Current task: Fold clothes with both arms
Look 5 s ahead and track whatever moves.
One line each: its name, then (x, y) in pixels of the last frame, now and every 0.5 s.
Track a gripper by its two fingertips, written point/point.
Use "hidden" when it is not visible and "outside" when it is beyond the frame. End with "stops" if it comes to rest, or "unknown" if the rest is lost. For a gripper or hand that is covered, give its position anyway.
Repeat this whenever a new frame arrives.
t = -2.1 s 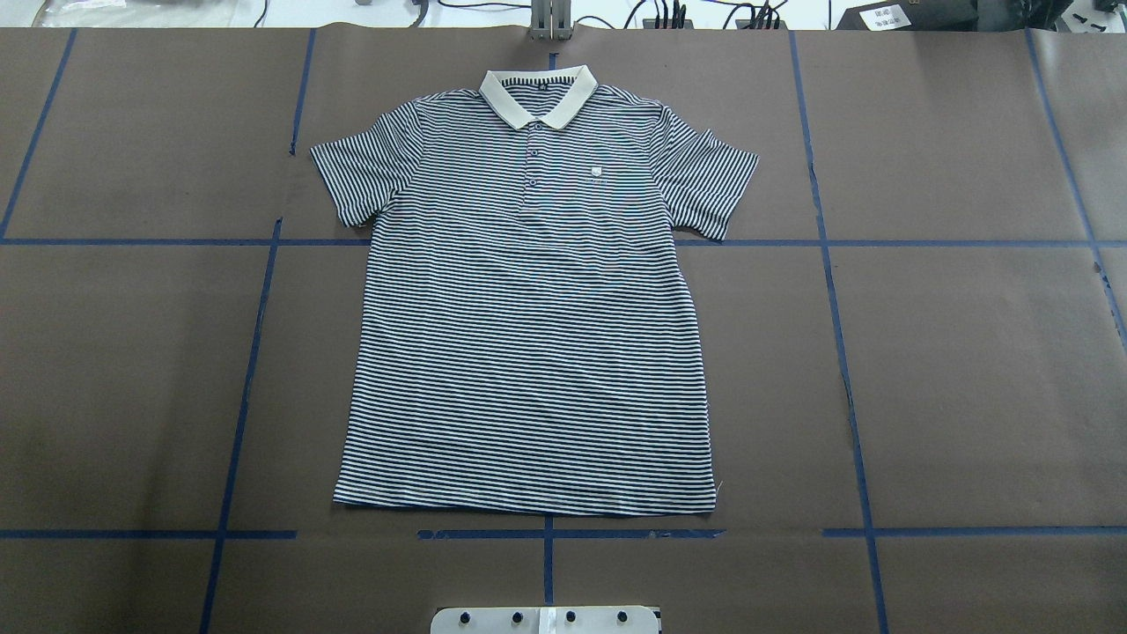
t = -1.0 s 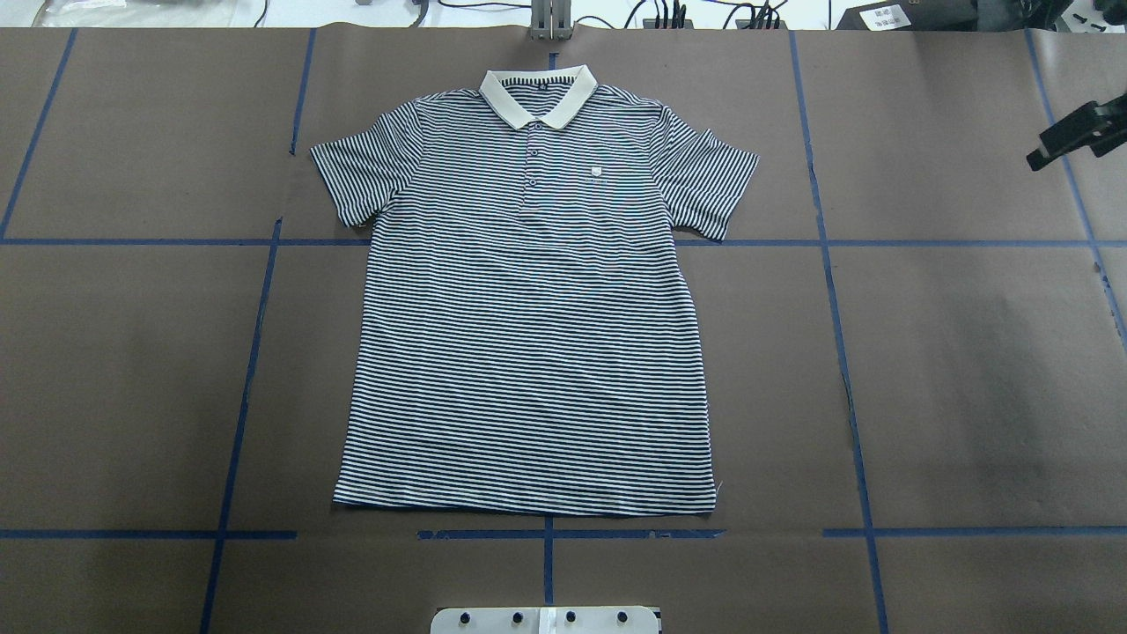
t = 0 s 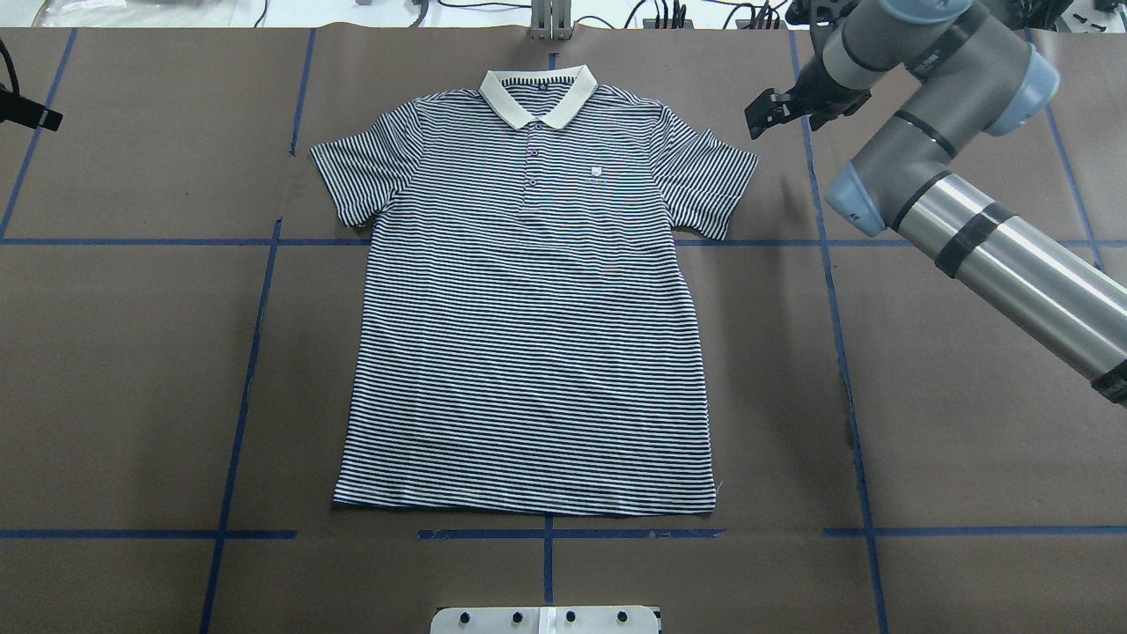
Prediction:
robot's left gripper: outside/(56, 121) (5, 78)/(70, 102) (6, 76)/(71, 99) (8, 73)/(73, 97) (9, 73)/(74, 96) (12, 70)/(77, 91) (11, 72)/(77, 93) (12, 72)/(78, 91) (58, 84)/(123, 99) (211, 136)/(275, 135) (272, 148)/(330, 142)
robot's right gripper: (752, 136)/(807, 128) (726, 152)/(779, 141) (728, 159)/(778, 148) (731, 163)/(772, 154) (745, 160)/(749, 159) (714, 155)/(715, 155) (641, 147)/(643, 147) (605, 149)/(609, 148) (580, 145)/(623, 142) (598, 153)/(663, 159) (644, 160)/(712, 170)

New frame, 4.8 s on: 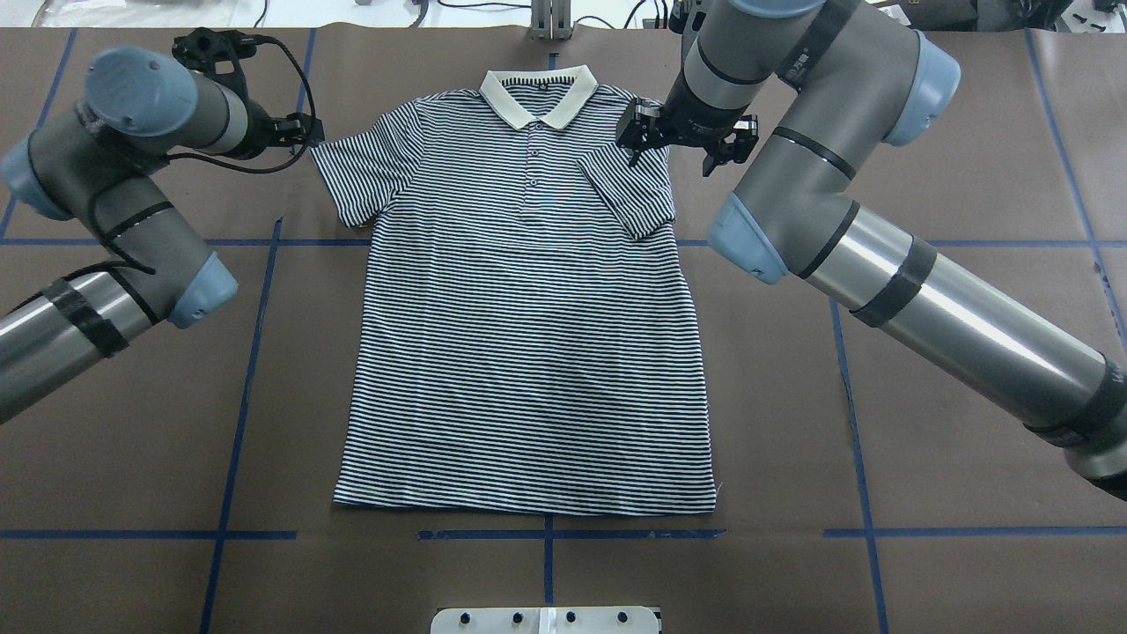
robot's left gripper: (252, 148)/(313, 141) (287, 148)/(344, 142) (294, 146)/(348, 140) (296, 147)/(344, 143) (302, 152)/(342, 149) (332, 147)/(334, 146) (363, 121)/(365, 121) (436, 154)/(437, 154) (473, 155)/(475, 155) (469, 137)/(471, 136) (457, 137)/(502, 126)
robot's right gripper: (632, 161)/(699, 169) (662, 153)/(730, 164) (712, 141)/(779, 148) (719, 139)/(786, 146) (718, 141)/(785, 147) (715, 143)/(782, 149) (719, 145)/(785, 151) (731, 153)/(797, 158) (735, 156)/(800, 160) stops

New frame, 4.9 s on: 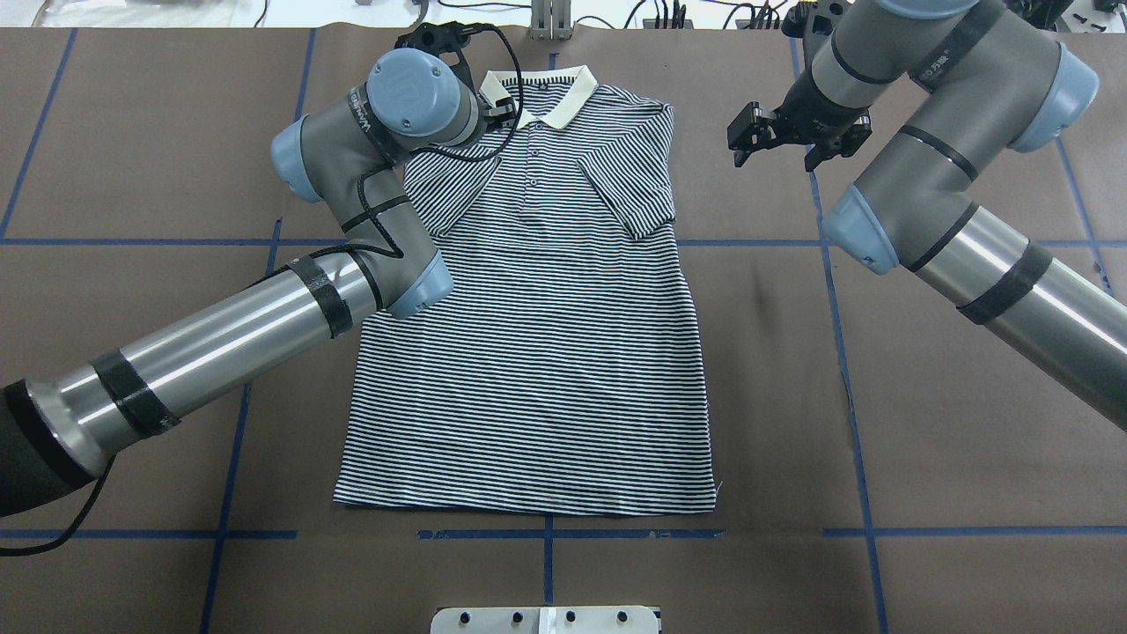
robot's left gripper: (460, 136)/(496, 127) (417, 164)/(477, 156) (351, 208)/(417, 209) (324, 236)/(392, 238) (327, 237)/(396, 239) (329, 237)/(398, 238) (329, 237)/(397, 239) (331, 242)/(399, 240) (330, 332)/(398, 318) (323, 454)/(391, 435) (324, 494)/(390, 474)
robot's right gripper: (738, 162)/(802, 166) (736, 190)/(800, 195) (708, 312)/(774, 323) (662, 438)/(729, 456) (677, 471)/(744, 488) (682, 482)/(745, 497) (699, 492)/(716, 496) (703, 495)/(704, 495) (705, 485)/(706, 485) stops

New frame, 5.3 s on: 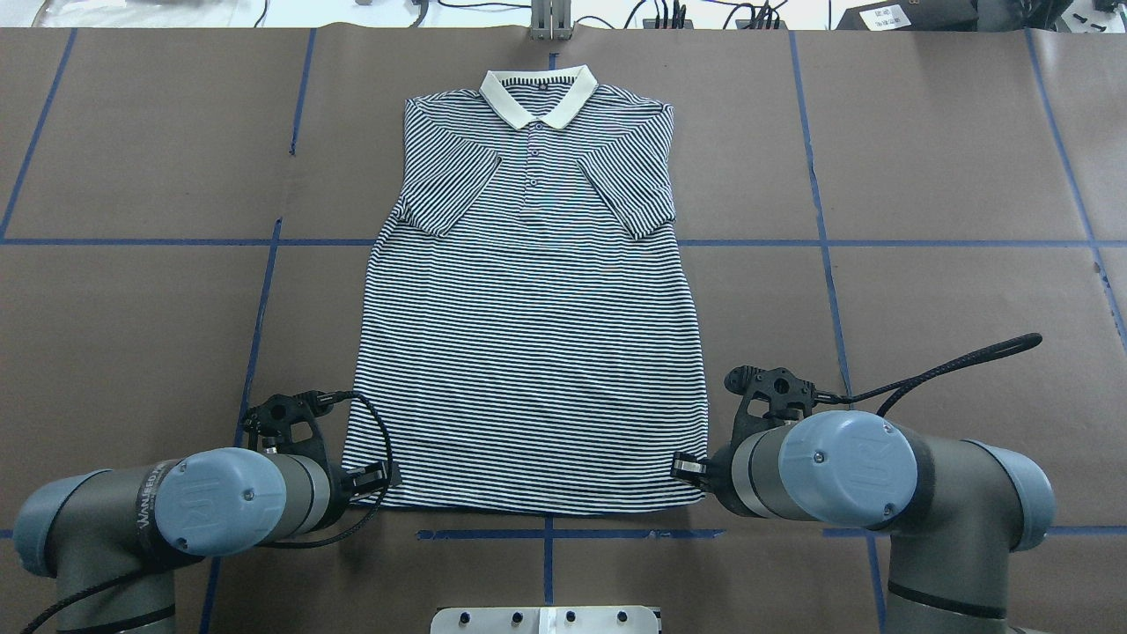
striped polo shirt: (532, 306) (532, 306) (532, 308) (538, 343) (545, 379) (550, 390) (554, 319) (546, 295) (543, 278) (540, 267) (540, 262)
robot's left gripper: (323, 497)/(386, 479) (343, 494)/(369, 487) (361, 488)/(362, 488) (363, 507)/(365, 507) (351, 593)/(353, 593) (345, 592)/(347, 591) (364, 413)/(366, 413) (345, 292)/(346, 291) (358, 225)/(360, 225) (355, 189)/(356, 189) (362, 185)/(363, 185)
robot's right gripper: (702, 480)/(703, 481) (702, 480)/(703, 481) (704, 477)/(705, 478) (726, 500)/(728, 501) (770, 580)/(771, 580) (768, 516)/(769, 516) (748, 372)/(749, 372) (727, 257)/(728, 257) (711, 181)/(712, 181) (697, 158)/(698, 158) (699, 151)/(700, 151)

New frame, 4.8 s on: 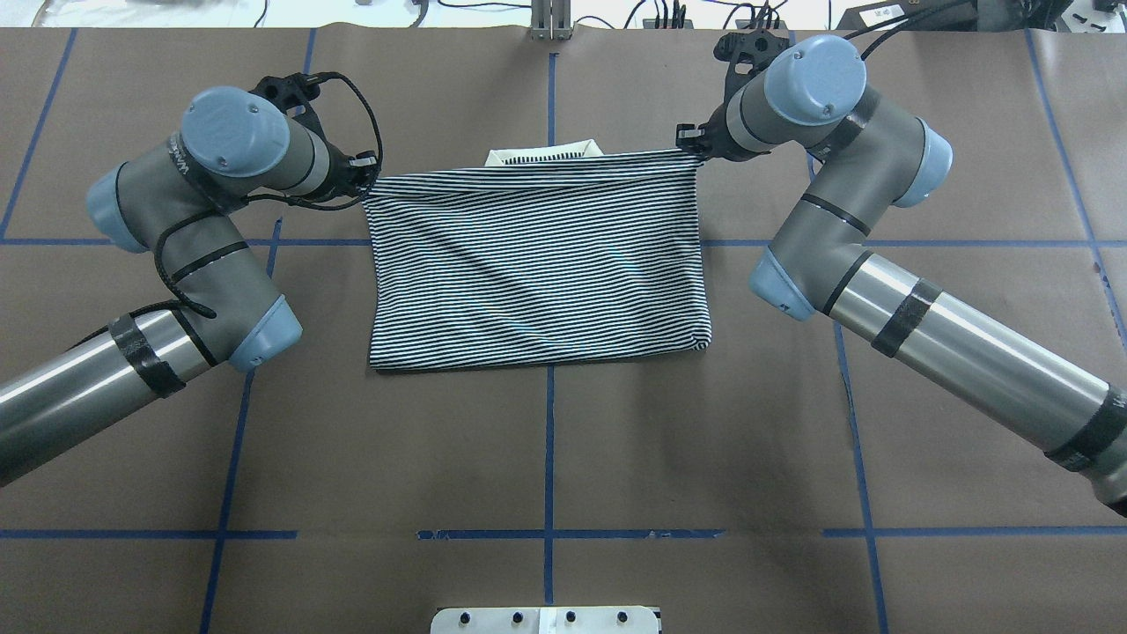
striped polo shirt: (539, 262) (540, 261) (541, 266) (541, 266) (541, 266) (541, 266) (541, 266) (541, 266) (541, 266) (549, 276) (577, 321)
robot's left gripper: (355, 189)/(356, 189) (370, 180)/(371, 180) (365, 182)/(381, 176) (345, 183)/(402, 162) (343, 182)/(403, 158) (342, 186)/(402, 160) (343, 188)/(403, 161) stops
robot's right gripper: (700, 154)/(701, 154) (696, 150)/(697, 150) (691, 153)/(703, 154) (665, 157)/(722, 163) (675, 244)/(734, 259) (664, 303)/(724, 317) (657, 324)/(717, 336) (659, 330)/(714, 341) (682, 339)/(700, 343) (687, 347)/(690, 348) (702, 436)/(706, 437)

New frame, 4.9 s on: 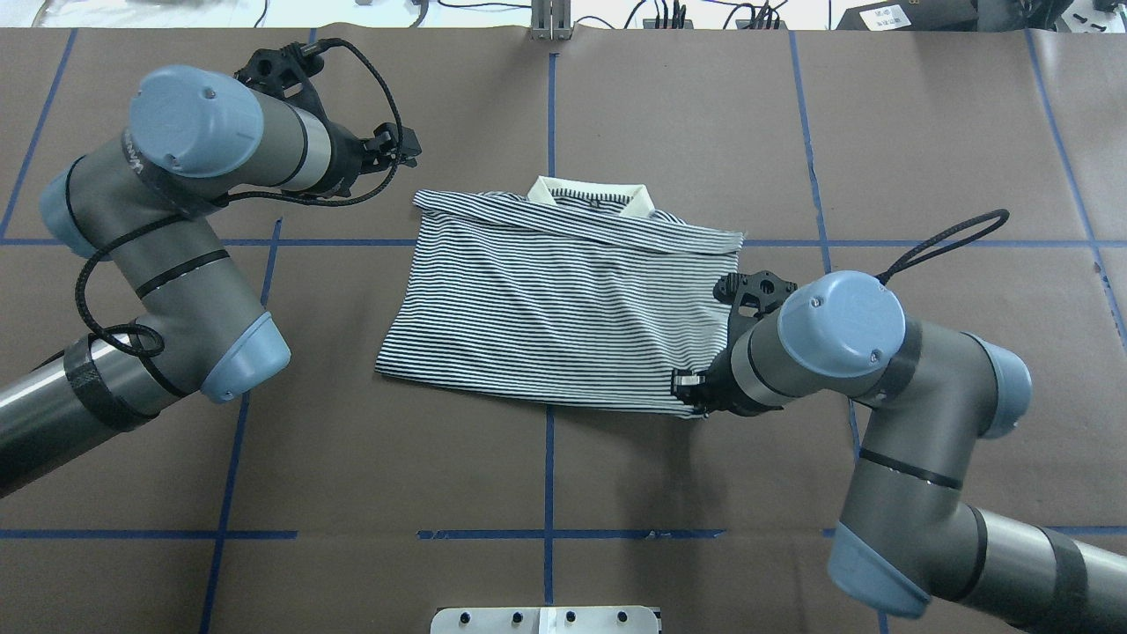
striped polo shirt: (567, 303) (622, 409) (640, 445) (646, 458) (646, 458) (646, 458) (646, 458) (646, 458) (640, 453) (630, 447) (625, 444)
robot's left gripper: (350, 187)/(410, 161) (362, 208)/(423, 182) (379, 235)/(441, 211) (410, 367)/(474, 335) (431, 491)/(492, 454) (427, 504)/(488, 467) (426, 503)/(485, 468) (428, 497)/(476, 468) (450, 482)/(457, 478) (442, 439)/(444, 438) (418, 343)/(420, 342)
robot's right gripper: (699, 412)/(702, 412) (741, 562)/(745, 563) (756, 620)/(786, 622) (689, 516)/(767, 531) (679, 437)/(755, 458) (675, 422)/(751, 444) (672, 419)/(749, 441) (672, 417)/(749, 440) (673, 416)/(750, 439) (677, 412)/(753, 435) (683, 400)/(757, 424)

